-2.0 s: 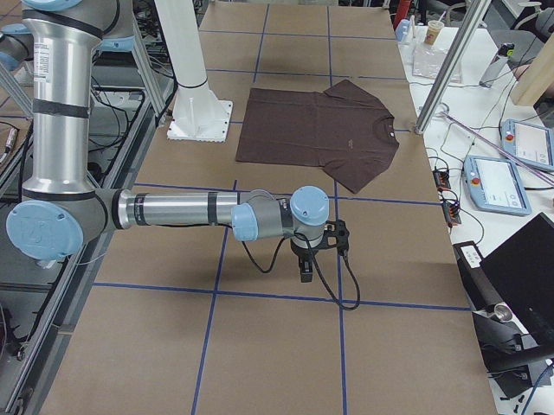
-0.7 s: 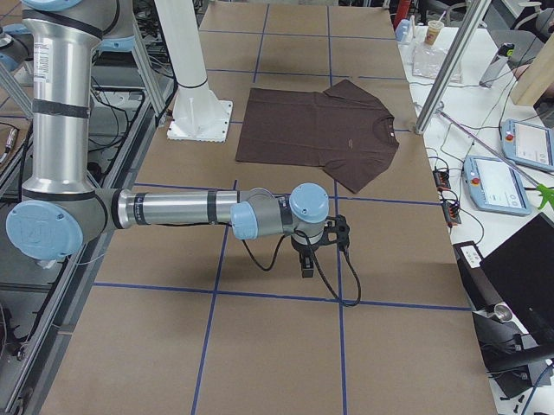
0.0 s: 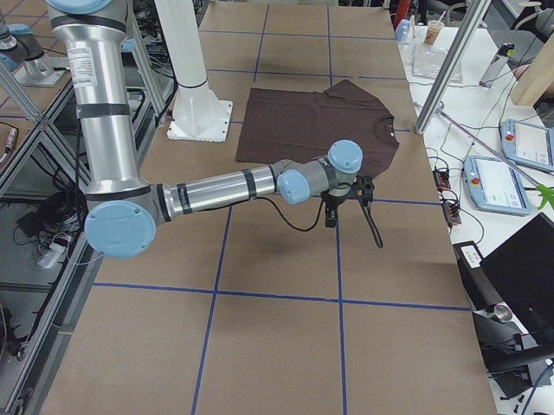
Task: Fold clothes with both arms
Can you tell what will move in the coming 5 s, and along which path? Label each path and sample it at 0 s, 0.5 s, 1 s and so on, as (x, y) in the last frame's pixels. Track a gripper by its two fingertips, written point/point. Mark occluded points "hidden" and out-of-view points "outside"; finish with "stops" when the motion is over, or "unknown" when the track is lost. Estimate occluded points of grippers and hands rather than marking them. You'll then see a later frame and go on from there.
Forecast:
robot's left gripper: outside outside outside/(310, 0) outside/(310, 0) outside outside outside/(310, 0) outside/(316, 0) (332, 18)/(329, 22) (336, 56)/(336, 63) (340, 72)/(342, 80)
robot's right gripper: (330, 196)/(330, 220) (356, 184)/(356, 204) (359, 178)/(358, 196) (356, 181)/(353, 195) (355, 183)/(355, 185) (356, 154)/(356, 155) (356, 148)/(355, 148) (357, 138)/(355, 147) (342, 133)/(339, 152) (323, 140)/(320, 160) (321, 146)/(316, 166)

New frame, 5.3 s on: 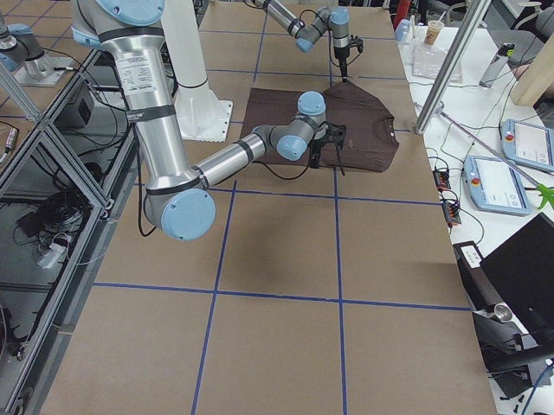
robot's left gripper: (341, 76)/(342, 83) (340, 79)/(341, 85) (341, 79)/(342, 85) (343, 79)/(343, 84) (343, 79)/(344, 84) (344, 81)/(344, 83) (348, 83)/(348, 83) (353, 86)/(353, 87) (349, 93)/(350, 93) (346, 98)/(346, 98) (338, 94)/(342, 99)

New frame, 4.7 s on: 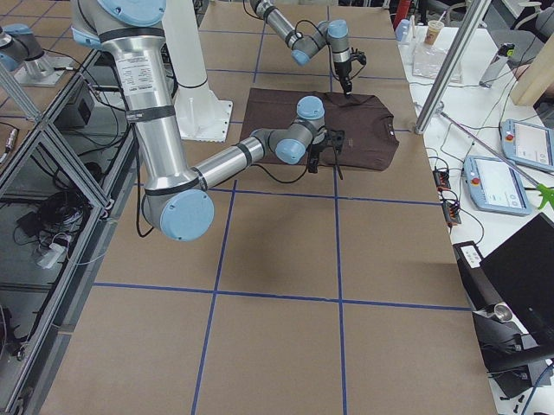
robot's left gripper: (345, 97)/(346, 99) (327, 91)/(331, 97) (311, 87)/(313, 91) (307, 82)/(310, 87) (307, 82)/(310, 86) (307, 82)/(310, 86) (307, 82)/(310, 86) (297, 77)/(300, 81) (266, 81)/(269, 87) (250, 85)/(254, 93) (247, 85)/(251, 93)
robot's right gripper: (319, 151)/(314, 171) (302, 139)/(295, 157) (263, 134)/(254, 149) (248, 145)/(237, 159) (247, 149)/(235, 161) (244, 152)/(234, 162) (240, 158)/(238, 160) (240, 155)/(240, 156) stops

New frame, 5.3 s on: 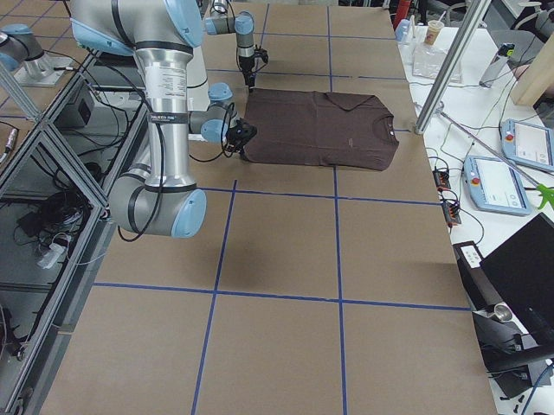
dark brown T-shirt: (321, 128) (321, 128) (321, 128) (320, 128) (312, 127) (305, 125) (313, 126) (322, 126) (330, 126) (333, 128) (336, 129)
robot's left gripper: (247, 87)/(250, 94) (246, 88)/(249, 94) (247, 90)/(249, 94) (248, 91)/(248, 91) (245, 84)/(245, 84) (234, 74)/(234, 74) (260, 75)/(260, 75) (309, 73)/(309, 73) (336, 77)/(336, 77) (348, 86)/(348, 86) (351, 88)/(351, 88)
robot's right gripper: (242, 154)/(241, 154) (242, 155)/(242, 155) (242, 155)/(242, 155) (242, 155)/(242, 155) (237, 151)/(236, 151) (227, 144)/(226, 145) (259, 134)/(259, 135) (310, 138)/(309, 138) (345, 150)/(344, 151) (359, 156)/(358, 156) (362, 158)/(362, 159)

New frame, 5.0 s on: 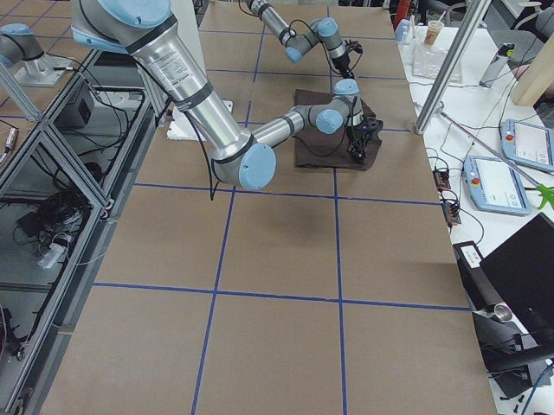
dark brown T-shirt: (336, 129) (336, 130) (336, 130) (336, 130) (336, 130) (325, 133) (310, 138) (288, 143) (266, 147) stops
robot's left gripper: (351, 88)/(351, 88) (349, 88)/(353, 90) (346, 88)/(350, 90) (346, 88)/(349, 90) (346, 88)/(349, 90) (346, 88)/(349, 90) (341, 87)/(344, 89) (325, 84)/(330, 85) (298, 89)/(305, 89) (276, 98)/(283, 101) (273, 103)/(277, 105)
robot's right gripper: (362, 158)/(362, 159) (350, 149)/(343, 158) (312, 155)/(303, 164) (304, 159)/(294, 168) (300, 164)/(297, 167) (295, 159)/(295, 160) (240, 151)/(239, 151) (208, 140)/(208, 141) (212, 136)/(205, 143) (233, 132)/(219, 145) (237, 134)/(223, 147)

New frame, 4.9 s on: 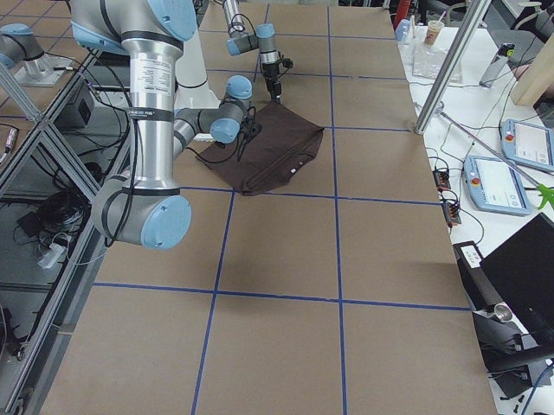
dark brown T-shirt: (264, 148) (264, 147) (277, 144) (300, 138) (310, 136) (318, 134) stops
robot's left gripper: (273, 102)/(277, 104) (274, 103)/(275, 103) (286, 97)/(286, 97) (333, 99)/(333, 99) (360, 104)/(360, 104) (366, 104)/(366, 104) (350, 88)/(353, 90) (347, 87)/(351, 89) stops
robot's right gripper: (237, 134)/(222, 147) (238, 134)/(223, 148) (241, 131)/(227, 145) (251, 123)/(237, 137) (261, 121)/(248, 136) (272, 125)/(260, 140) (276, 130)/(268, 144) (271, 133)/(268, 147) (270, 142)/(268, 154) (268, 151)/(266, 164) (273, 139)/(263, 151)

